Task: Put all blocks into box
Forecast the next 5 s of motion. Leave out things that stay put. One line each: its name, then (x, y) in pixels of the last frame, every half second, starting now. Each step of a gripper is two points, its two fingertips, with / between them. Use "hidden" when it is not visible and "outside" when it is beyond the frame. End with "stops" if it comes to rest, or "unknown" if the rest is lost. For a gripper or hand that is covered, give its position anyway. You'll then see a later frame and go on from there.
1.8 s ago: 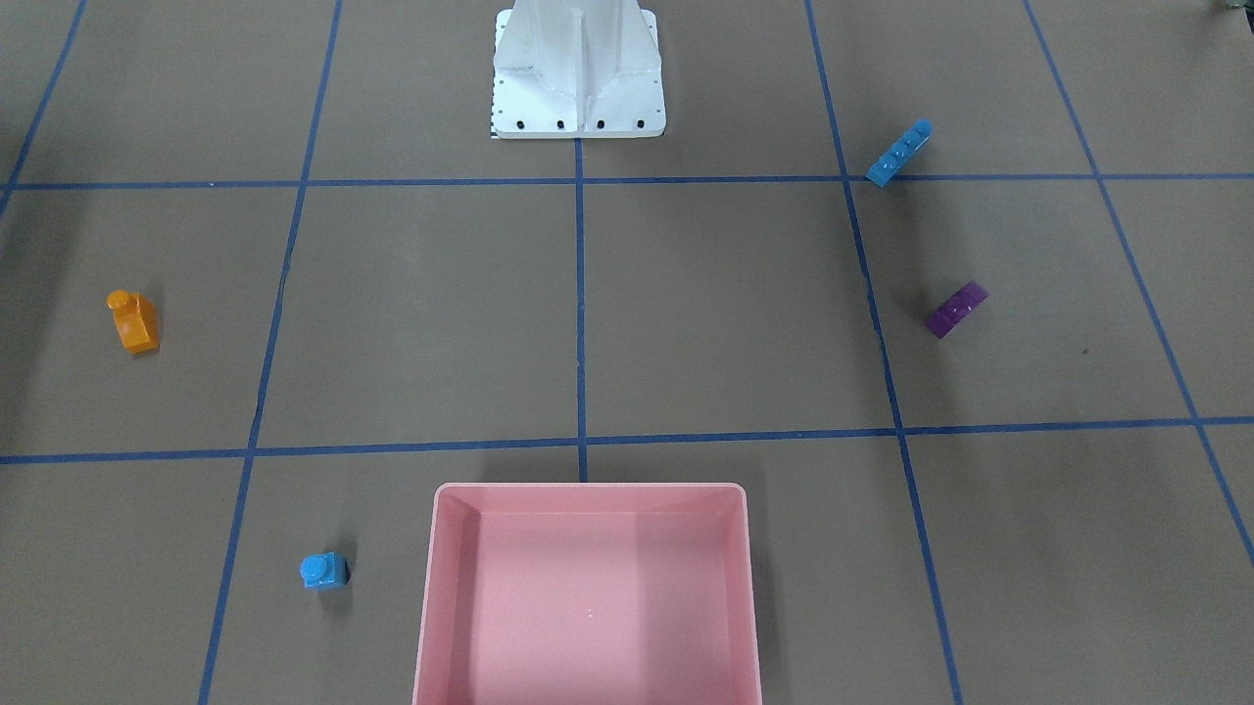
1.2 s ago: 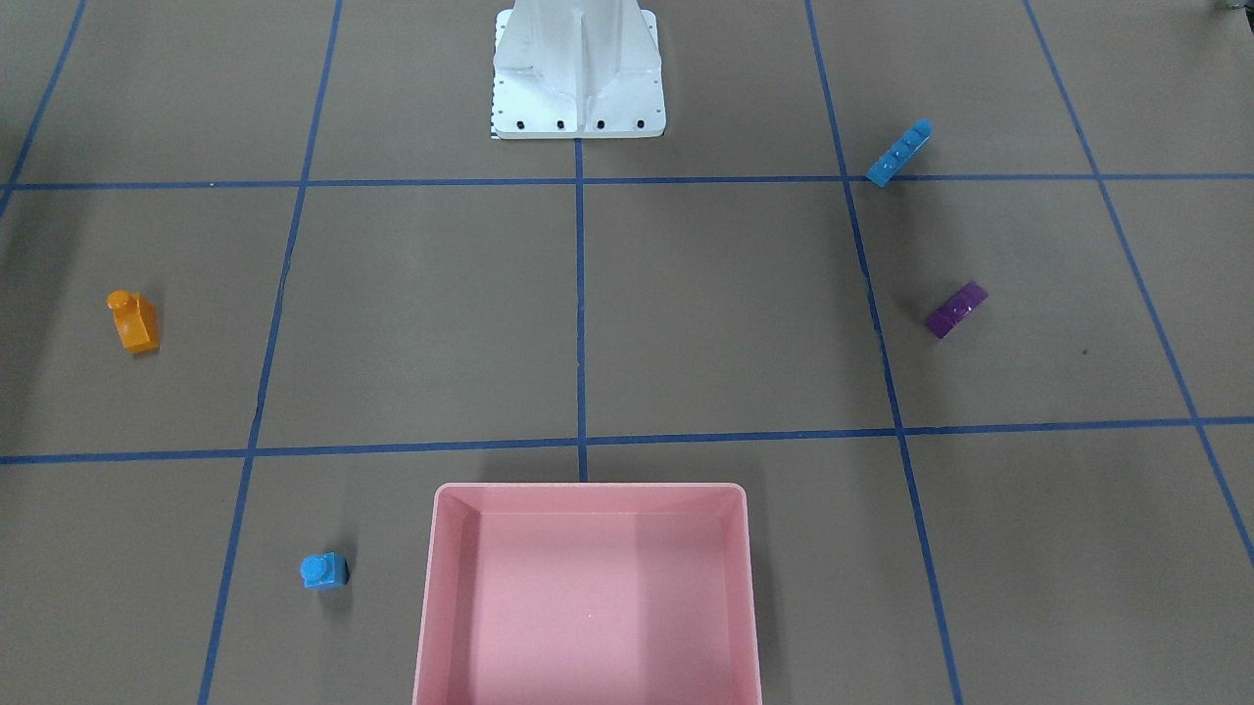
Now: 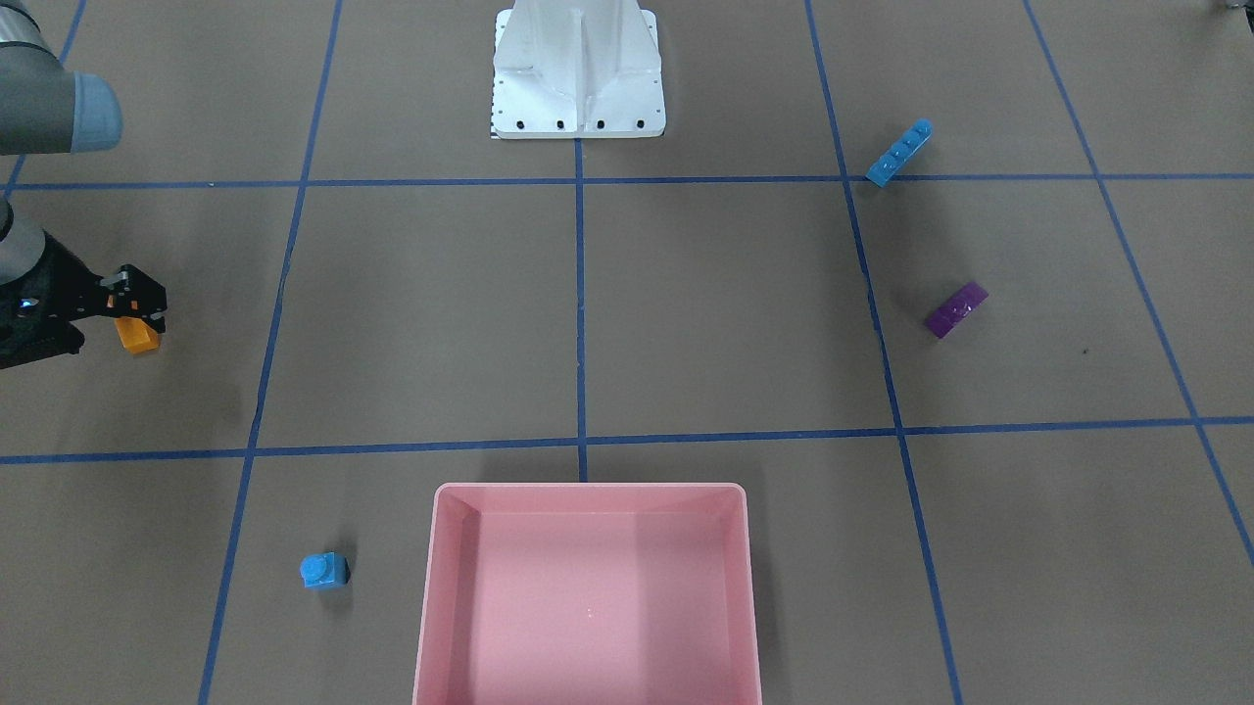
orange block: (133, 323) (133, 323) (133, 323) (133, 323) (133, 324) (130, 328) (128, 333) (136, 341) (257, 385) (344, 438) (418, 496)
robot's left gripper: outside outside outside outside outside outside (1170, 285)/(1090, 265) (1060, 288)/(988, 260) (1024, 307)/(958, 278) (1002, 325)/(940, 295) (986, 322)/(927, 293)
robot's right gripper: (166, 326)/(87, 346) (168, 305)/(93, 322) (163, 302)/(89, 319) (169, 312)/(105, 326) (149, 314)/(121, 320) (84, 280)/(54, 285) (77, 288)/(43, 295) (167, 330)/(130, 338) (300, 376)/(258, 385) (385, 428)/(342, 437) (437, 455)/(394, 466)

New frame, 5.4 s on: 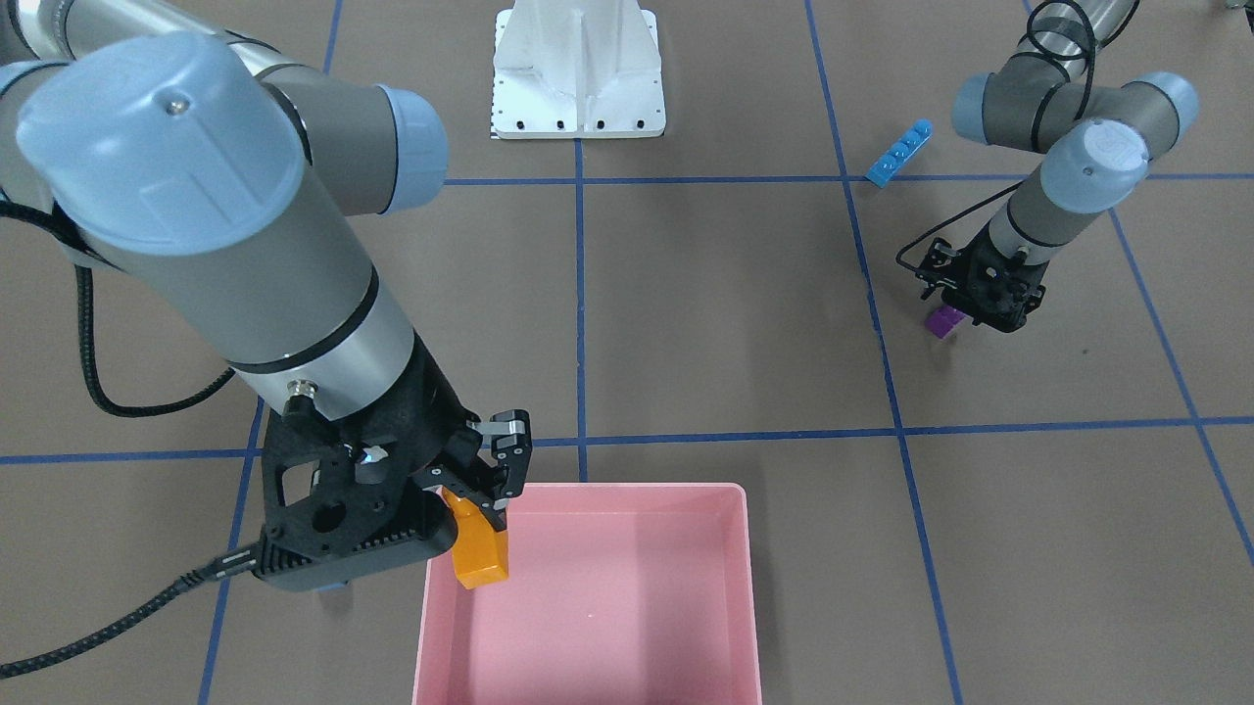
orange block: (476, 541) (531, 590) (565, 602) (561, 601) (547, 604) stops
purple curved block: (956, 309) (948, 299) (953, 276) (964, 257) (945, 259) (868, 304) (745, 418) (656, 511) (629, 568) (609, 604) (600, 611)
robot's left gripper: (977, 322)/(924, 295) (955, 314)/(933, 302) (955, 282)/(931, 270) (973, 261)/(948, 248) (955, 264)/(928, 251) (897, 309)/(868, 299) (789, 406)/(758, 400) (654, 520)/(620, 522) (629, 586)/(596, 592) (639, 595)/(608, 603) (641, 588)/(606, 597)
robot's right gripper: (504, 520)/(461, 531) (558, 569)/(517, 581) (586, 571)/(550, 583) (587, 567)/(549, 578) (601, 551)/(503, 571) (426, 531)/(314, 543) (326, 564)/(222, 587) (322, 594)/(228, 617) (383, 574)/(298, 595) (373, 579)/(289, 597) (359, 581)/(291, 595)

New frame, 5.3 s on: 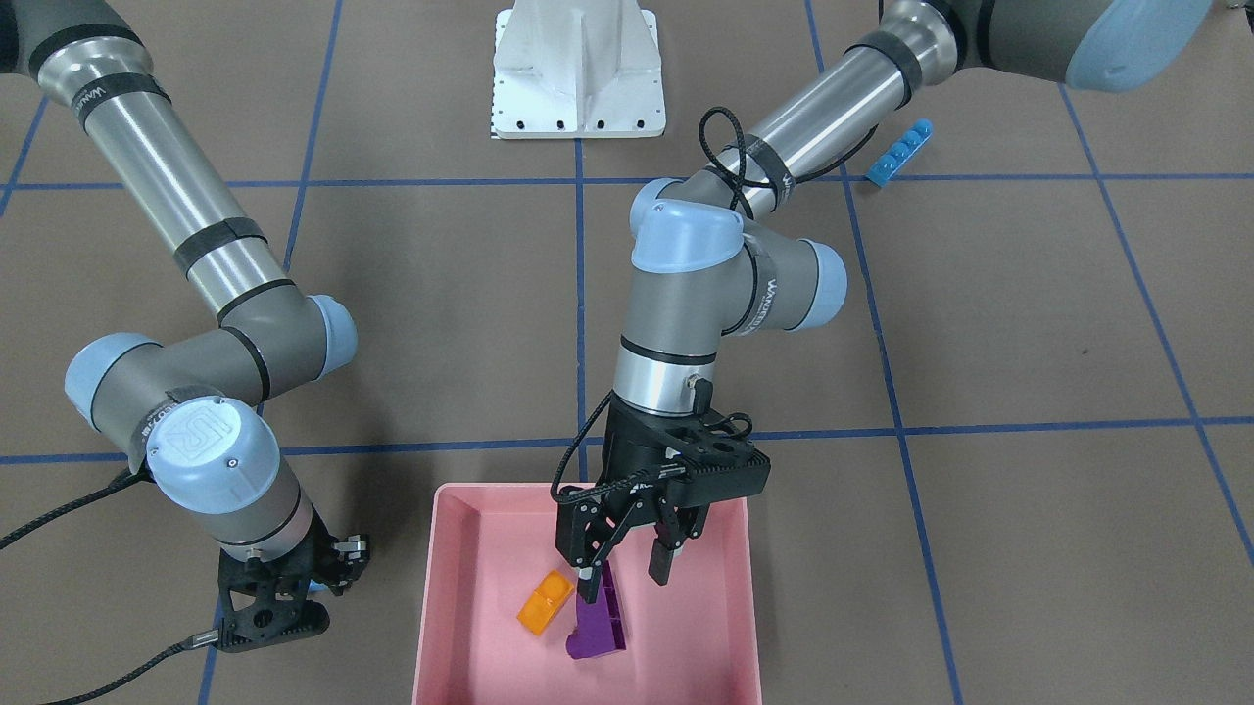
small blue block: (316, 578) (296, 585) hidden hidden hidden hidden hidden hidden (511, 548) stops
robot's left gripper: (653, 582)/(593, 597) (656, 570)/(571, 588) (757, 529)/(671, 545) (888, 427)/(804, 428) (957, 312)/(881, 302) (963, 221)/(895, 206) (927, 178)/(867, 159) (920, 161)/(863, 140) (929, 156)/(874, 136) (922, 160)/(868, 140) (915, 159)/(870, 141)
robot's right gripper: (344, 586)/(307, 594) (335, 593)/(303, 600) (369, 605)/(332, 614) (473, 609)/(435, 619) (528, 609)/(493, 619) (573, 594)/(501, 611) (570, 546)/(469, 559) (492, 503)/(384, 508) (411, 463)/(301, 473) (325, 423)/(209, 437) (209, 404)/(85, 422)

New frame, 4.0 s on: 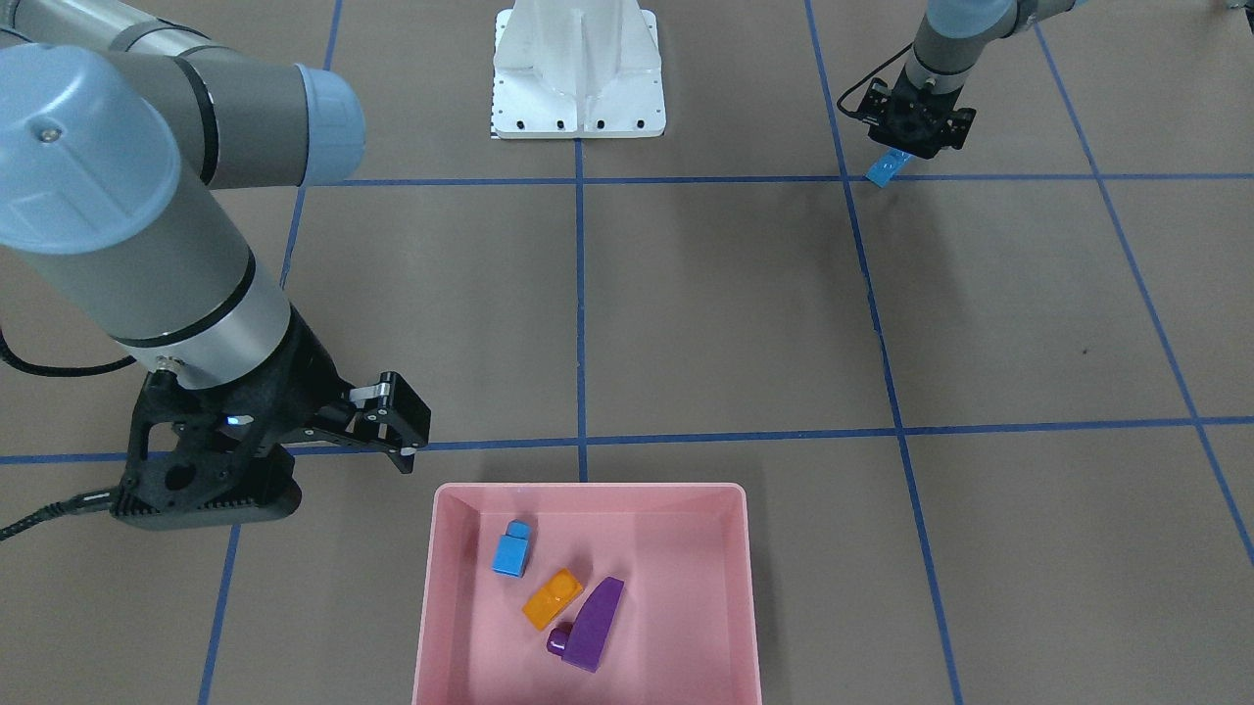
long blue block: (899, 153) (894, 153) (888, 153) (888, 140) (889, 124) (870, 172) (851, 220) (833, 251) (819, 253) (807, 254) (805, 260)
robot's left gripper: (929, 156)/(874, 136) (922, 160)/(868, 140) (915, 159)/(870, 141) (895, 145)/(875, 137) (899, 114)/(879, 105) (879, 162)/(856, 152) (855, 240)/(829, 231) (845, 252)/(818, 243) (828, 252)/(799, 242) (816, 253)/(786, 242) (817, 260)/(787, 249)
robot's right gripper: (410, 462)/(300, 472) (323, 422)/(207, 437) (207, 403)/(83, 422) (96, 397)/outside (26, 380)/outside outside outside outside outside outside outside

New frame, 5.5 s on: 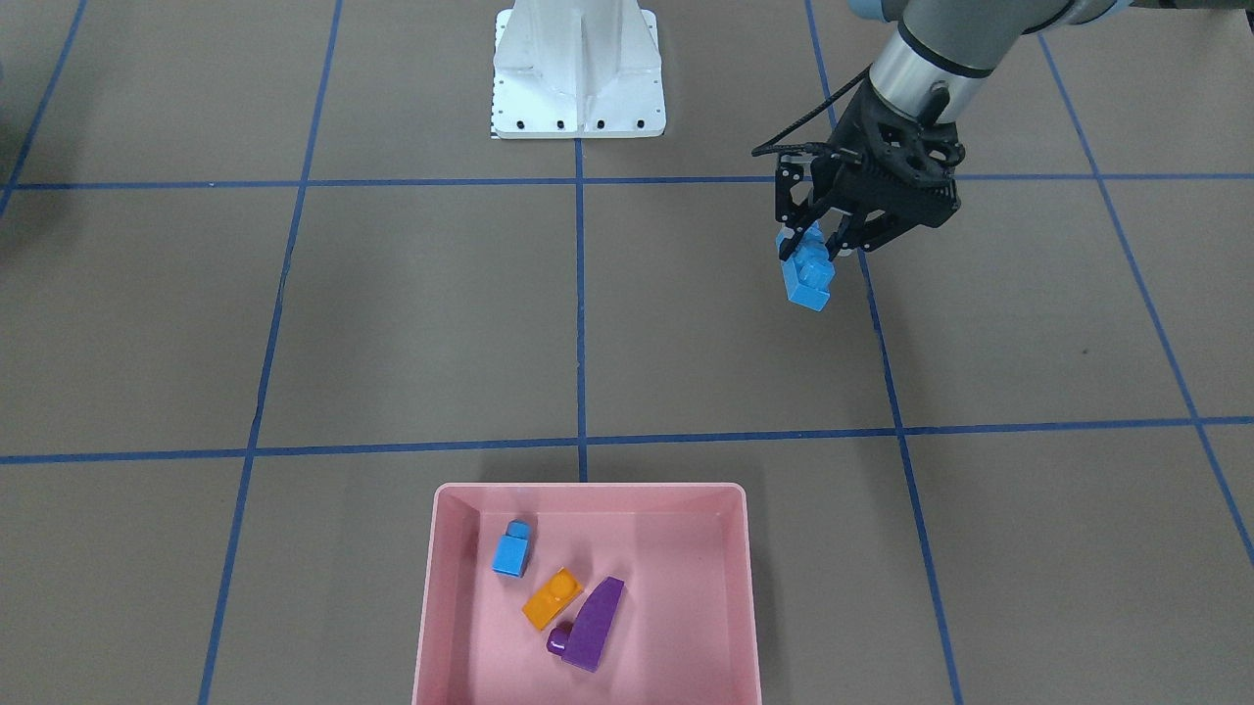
long blue block: (805, 266) (809, 270) (812, 273) (814, 274) (815, 274) (813, 277) (804, 286) (738, 370) (640, 495) (663, 532) (688, 566)
robot's left gripper: (816, 268)/(786, 258) (820, 271)/(790, 261) (824, 277)/(794, 266) (824, 277)/(794, 266) (824, 276)/(794, 265) (826, 277)/(796, 266) (823, 278)/(793, 267) (748, 357)/(718, 348) (651, 478)/(619, 472) (656, 593)/(622, 591) (712, 552)/(632, 545)

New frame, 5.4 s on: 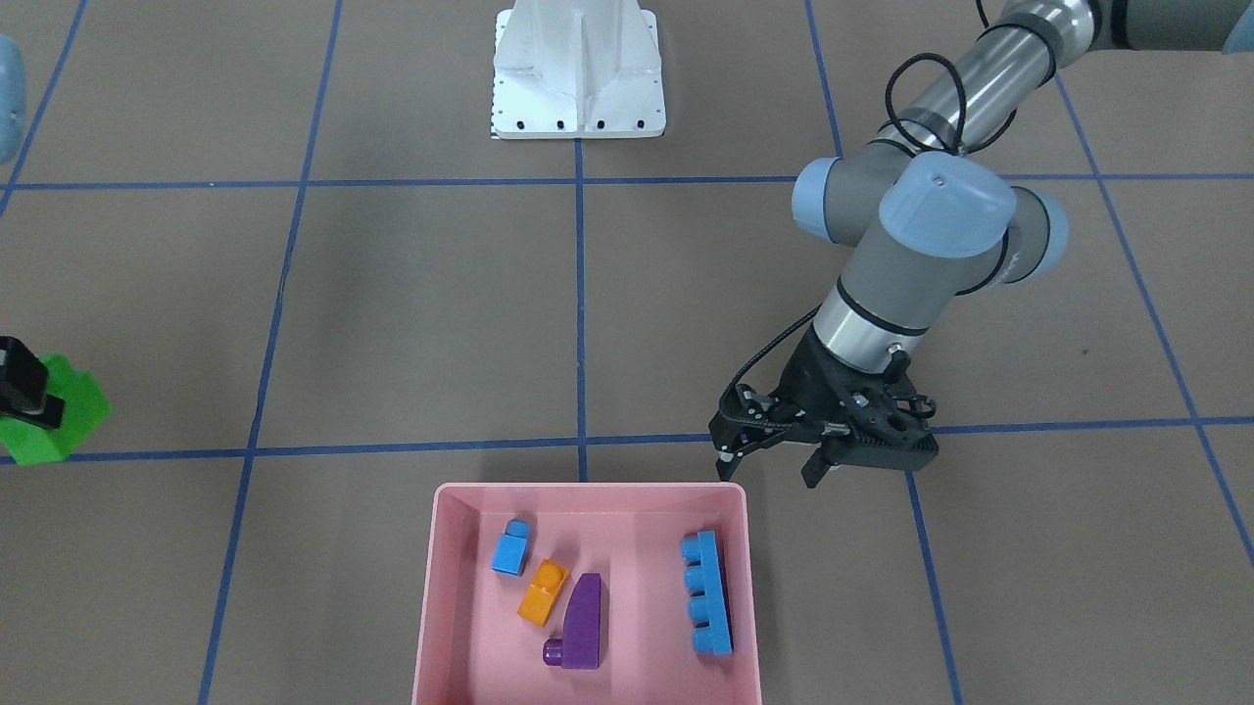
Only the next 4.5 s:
green block: (51, 409) (310, 528) (457, 539) (592, 537) (628, 541) (647, 544) stops
robot's left gripper: (800, 485)/(721, 477) (929, 420)/(852, 418) (1037, 381)/(960, 377) (1115, 369)/(1033, 361) (1213, 334)/(1126, 325) outside/(1222, 285) outside outside outside outside
robot's right gripper: (65, 416)/(20, 421) (340, 532)/(300, 538) (520, 553)/(485, 560) (575, 553)/(501, 567) (458, 568)/(344, 577) (170, 547)/(53, 567) outside outside outside outside

